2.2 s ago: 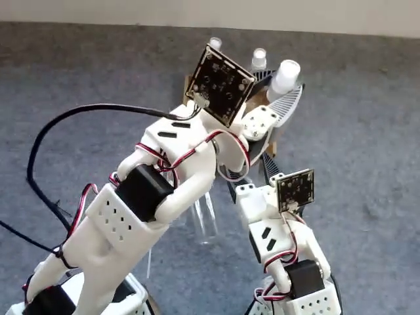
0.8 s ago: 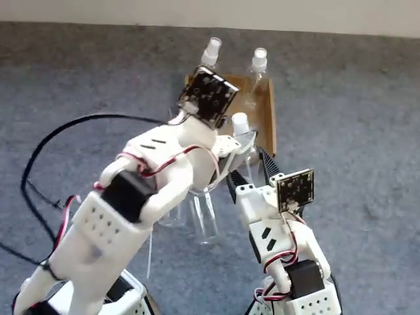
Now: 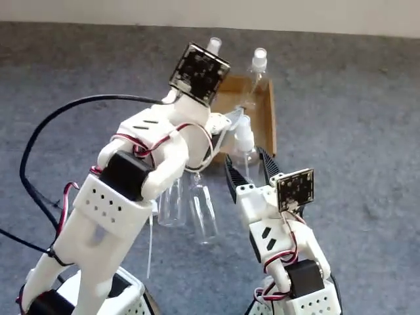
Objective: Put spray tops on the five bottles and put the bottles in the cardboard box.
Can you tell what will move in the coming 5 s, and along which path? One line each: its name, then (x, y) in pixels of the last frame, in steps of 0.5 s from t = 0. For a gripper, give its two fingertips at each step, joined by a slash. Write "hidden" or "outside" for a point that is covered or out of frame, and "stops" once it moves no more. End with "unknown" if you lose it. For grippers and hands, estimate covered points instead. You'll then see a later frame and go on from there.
white spray top: (244, 138) (246, 138) (242, 132) (235, 115) (211, 115) (186, 114) (177, 106) (191, 85) (203, 70) (204, 79) (206, 84)
clear plastic bottle: (247, 169) (247, 170) (247, 165) (242, 151) (220, 151) (198, 150) (189, 141) (198, 119) (206, 103) (206, 108) (207, 111)
left gripper: (224, 99)/(243, 108) (221, 102)/(243, 111) (174, 102)/(203, 112) (160, 151)/(181, 161) (163, 157)/(184, 167) (166, 163)/(187, 173) (158, 161)/(181, 170) (136, 149)/(162, 155) (118, 140)/(146, 142) stops
right gripper: (227, 155)/(259, 147) (225, 155)/(257, 147) (225, 151)/(258, 143) (220, 139)/(254, 130) (200, 142)/(231, 132) (179, 146)/(209, 134) (170, 137)/(200, 125) (179, 109)/(209, 101) (187, 88)/(216, 83) (190, 96)/(218, 91) (192, 101)/(220, 95)

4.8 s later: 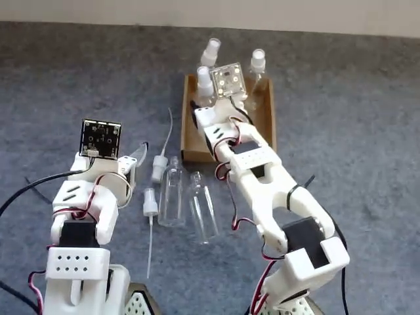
clear plastic bottle: (203, 209) (203, 209) (203, 209) (203, 209) (203, 209) (204, 210) (208, 210) (236, 214) hidden hidden hidden
white spray top: (160, 163) (160, 163) (160, 163) (160, 163) (160, 163) (160, 163) (160, 163) (160, 163) (160, 163) (160, 163) (123, 165)
left gripper: (118, 140)/(146, 142) (118, 140)/(146, 142) (118, 140)/(146, 142) (118, 140)/(147, 143) (101, 140)/(130, 142) (30, 135)/(60, 135) (30, 143)/(59, 142) (66, 146)/(95, 149) (113, 145)/(134, 149) (159, 143)/(171, 146) (114, 147)/(128, 147)
right gripper: (192, 101)/(219, 95) (193, 100)/(221, 95) (196, 109)/(230, 102) (198, 104)/(233, 97) (196, 118)/(230, 110) (181, 192)/(207, 181) (191, 208)/(213, 198) (221, 211)/(242, 202) (264, 207)/(286, 202) (310, 201)/(333, 201) (309, 201)/(332, 201)

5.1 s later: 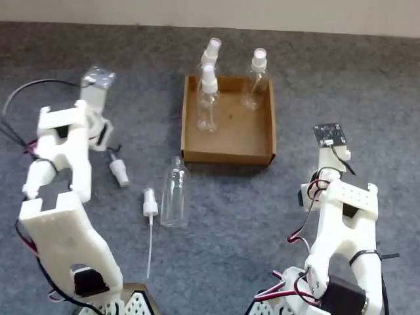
white spray top: (116, 166) (109, 172) (108, 173) hidden hidden (114, 156) (122, 163) (135, 174) (138, 176) stops
left gripper: (105, 148)/(119, 148) (77, 146)/(92, 141) (109, 164)/(118, 198) (115, 169)/(123, 199) (115, 172)/(119, 186) (114, 153)/(123, 160) (121, 152)/(133, 156) (133, 161)/(147, 166) (136, 164)/(150, 169) stops
right gripper: (308, 201)/(331, 201) (304, 201)/(326, 200) (303, 201)/(325, 199) (300, 201)/(323, 199) (299, 201)/(322, 199) (306, 202)/(329, 201) (313, 200)/(336, 200) (321, 196)/(344, 197) (319, 193)/(343, 192) (317, 193)/(344, 191) (319, 196)/(347, 195)

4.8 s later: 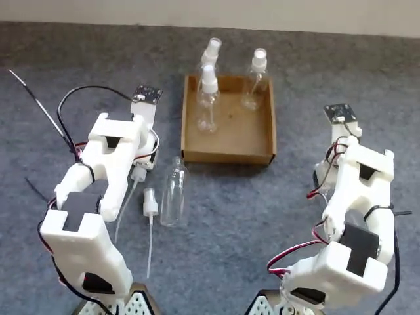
clear plastic bottle: (341, 210) (337, 210) (328, 210) (323, 211) (323, 212) (326, 208) (337, 185) (318, 164) (288, 151) (230, 171) (227, 184)
white spray top: (138, 176) (138, 176) (138, 176) (138, 176) (138, 176) (138, 176) (138, 176) (136, 157) (129, 133) (143, 75) (206, 67)
left gripper: (136, 164)/(150, 169) (136, 164)/(150, 169) (136, 164)/(150, 169) (136, 164)/(150, 169) (136, 164)/(150, 169) (136, 164)/(150, 169) (136, 165)/(150, 169) (133, 144)/(147, 149) (124, 117)/(142, 121) (134, 54)/(159, 57) (198, 48)/(226, 55)
right gripper: (318, 194)/(345, 192) (321, 199)/(348, 200) (315, 204)/(343, 204) (308, 211)/(339, 210) (303, 217)/(335, 215) (304, 209)/(337, 210) (318, 184)/(348, 186) (299, 153)/(330, 154) (274, 135)/(305, 133) (212, 165)/(241, 153) (209, 172)/(238, 158)

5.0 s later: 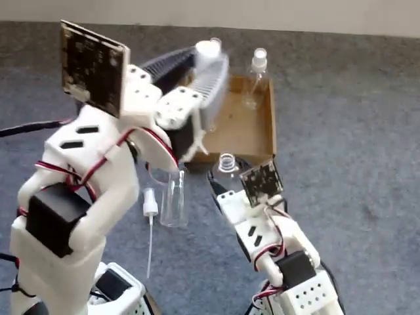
clear plastic bottle: (227, 184) (228, 185) (228, 185) (228, 185) (228, 185) (229, 186) (230, 189) (235, 186) (251, 166) (223, 148) (210, 144)
white spray top: (206, 67) (247, 87) (238, 87) (230, 121) (226, 144) (227, 151) (228, 157) (237, 156) (261, 132) (229, 105) (213, 101)
left gripper: (198, 48)/(226, 55) (243, 65)/(270, 76) (233, 66)/(257, 75) (224, 99)/(248, 108) (203, 112)/(229, 120) (180, 102)/(206, 111) (210, 125)/(230, 134) (206, 130)/(227, 140) (170, 127)/(196, 136) (177, 150)/(200, 160) (178, 159)/(201, 169)
right gripper: (209, 172)/(238, 158) (210, 171)/(239, 156) (209, 171)/(239, 155) (209, 170)/(239, 155) (209, 170)/(239, 156) (210, 170)/(239, 157) (211, 178)/(240, 164) (217, 173)/(248, 162) (237, 144)/(273, 139) (208, 125)/(241, 116) (192, 122)/(226, 112)

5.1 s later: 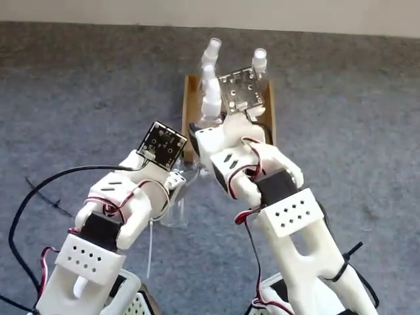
clear plastic bottle: (209, 145) (207, 148) (245, 94) (249, 112) (249, 116) (253, 111) (252, 112) (253, 111) (253, 110) (257, 108) (257, 108)
white spray top: (212, 103) (212, 108) (262, 63) (263, 85) (262, 91) (265, 85) (263, 87) (264, 85) (266, 84) (276, 81) (276, 80)
left gripper: (178, 159)/(200, 169) (168, 155)/(191, 163) (151, 148)/(176, 155) (139, 140)/(166, 146) (135, 136)/(161, 142) stops
right gripper: (191, 124)/(224, 114) (190, 129)/(224, 117) (234, 75)/(268, 71) (240, 94)/(271, 92) (241, 98)/(270, 97) (245, 93)/(274, 92) (243, 94)/(272, 94) (244, 94)/(273, 94) (244, 94)/(274, 94) (247, 87)/(279, 90) (247, 87)/(279, 90)

